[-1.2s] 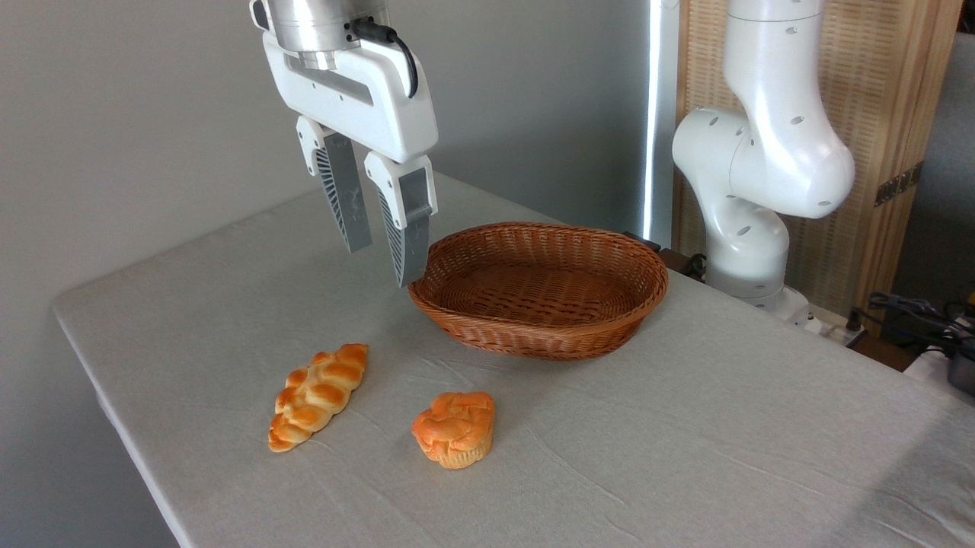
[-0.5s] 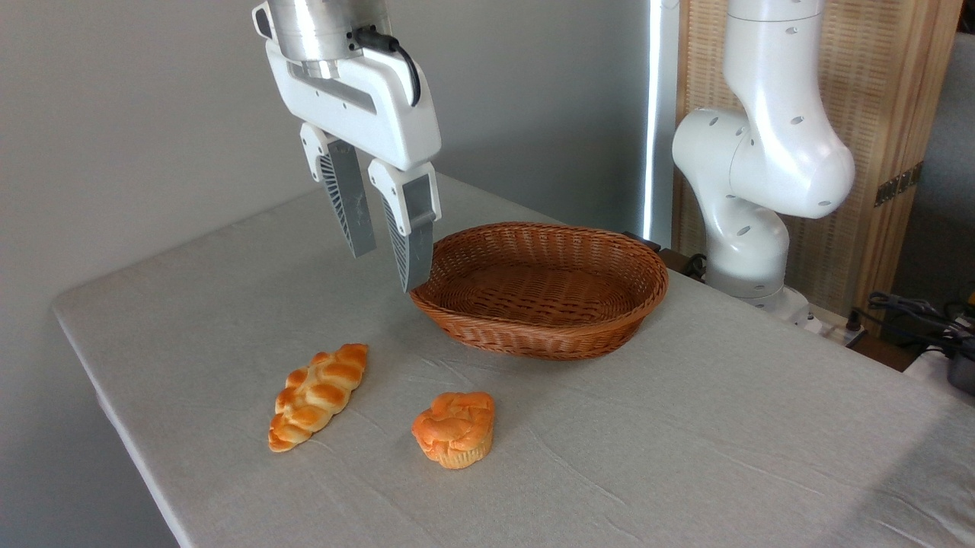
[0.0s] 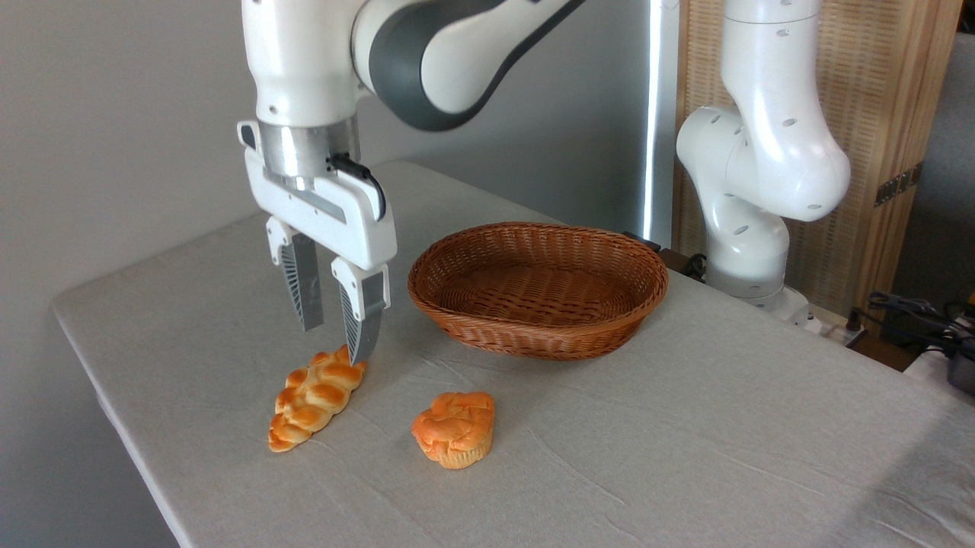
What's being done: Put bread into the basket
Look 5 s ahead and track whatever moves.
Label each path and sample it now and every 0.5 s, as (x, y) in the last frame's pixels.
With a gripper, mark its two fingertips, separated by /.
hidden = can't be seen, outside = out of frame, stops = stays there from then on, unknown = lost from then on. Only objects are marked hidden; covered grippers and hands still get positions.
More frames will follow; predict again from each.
braided bread loaf: (317, 396) (317, 396) (317, 396) (313, 396) (305, 396) (296, 396) (359, 352) (437, 296) (472, 279) (481, 290) (481, 291)
white two-finger robot gripper: (312, 327)/(361, 362) (297, 364)/(355, 387) (294, 383)/(350, 400) (294, 382)/(347, 399) (290, 380)/(336, 393) (286, 377)/(325, 386) (347, 333)/(386, 342) (423, 278)/(464, 289) (453, 257)/(499, 271) (453, 263)/(503, 277) (410, 245)/(472, 269)

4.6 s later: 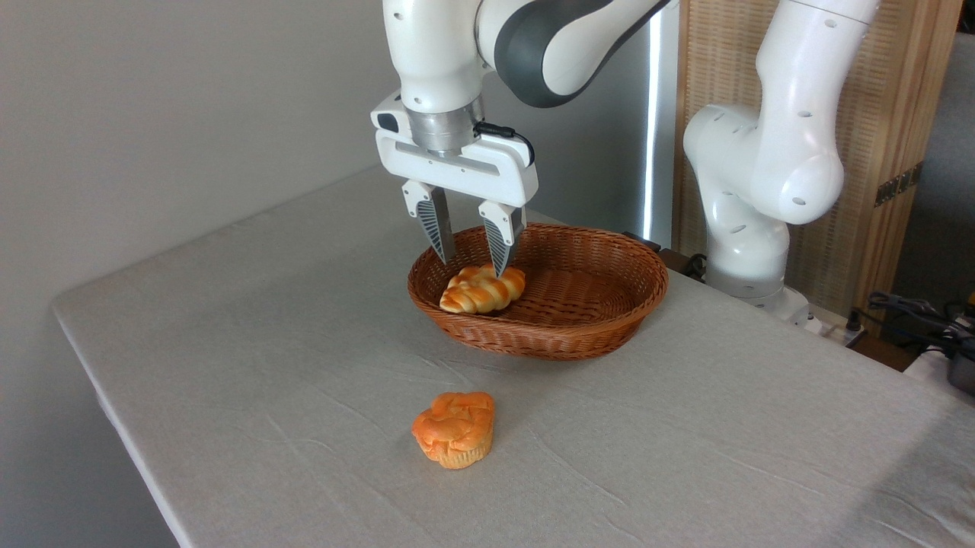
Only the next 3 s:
white two-finger robot gripper: (448, 263)/(500, 277) (401, 241)/(465, 266) (349, 248)/(414, 288) (354, 254)/(413, 289) stops

